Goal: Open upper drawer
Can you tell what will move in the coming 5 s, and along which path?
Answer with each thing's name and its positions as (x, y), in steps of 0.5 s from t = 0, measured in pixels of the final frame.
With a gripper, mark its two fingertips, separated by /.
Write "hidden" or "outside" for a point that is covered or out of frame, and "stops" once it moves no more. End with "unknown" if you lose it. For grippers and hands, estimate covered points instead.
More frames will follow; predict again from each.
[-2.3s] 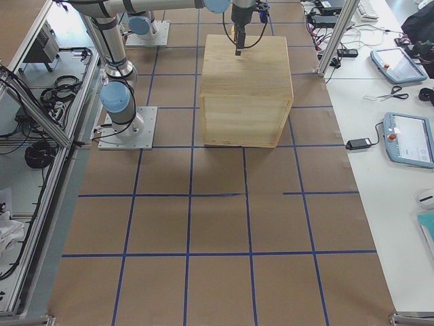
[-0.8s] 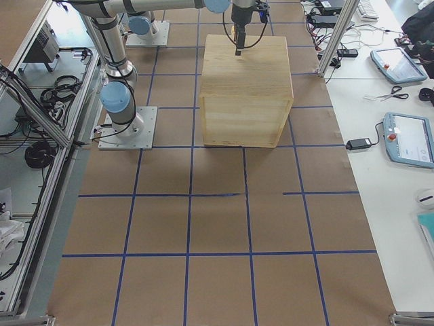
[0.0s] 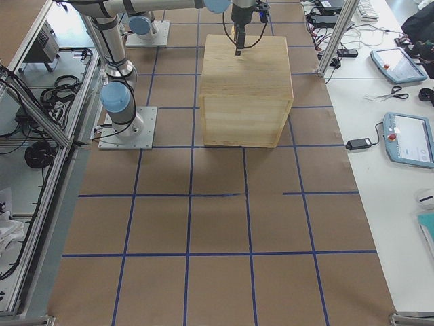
right gripper: (241, 24)/(241, 21) (241, 24)/(241, 21) (241, 24)/(241, 21) (242, 25)/(242, 22) (242, 27)/(242, 24) (243, 29)/(243, 26) (243, 31)/(243, 28) (244, 34)/(244, 31) (245, 37)/(245, 33) (245, 39)/(245, 36) (245, 41)/(245, 37)

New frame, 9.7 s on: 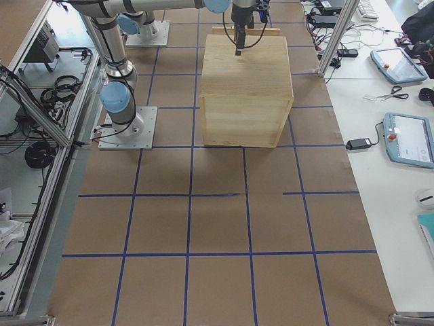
wooden upper drawer: (245, 56) (245, 54) (245, 53) (245, 50) (245, 48) (245, 46) (245, 44) stops
right gripper: (250, 35)/(250, 32) (250, 34)/(250, 30) (250, 32)/(250, 29) (251, 30)/(251, 27) (251, 28)/(251, 25) (251, 27)/(251, 23) (251, 25)/(251, 22) (251, 24)/(251, 20) (249, 23)/(249, 19) (247, 22)/(247, 18) (244, 21)/(244, 17)

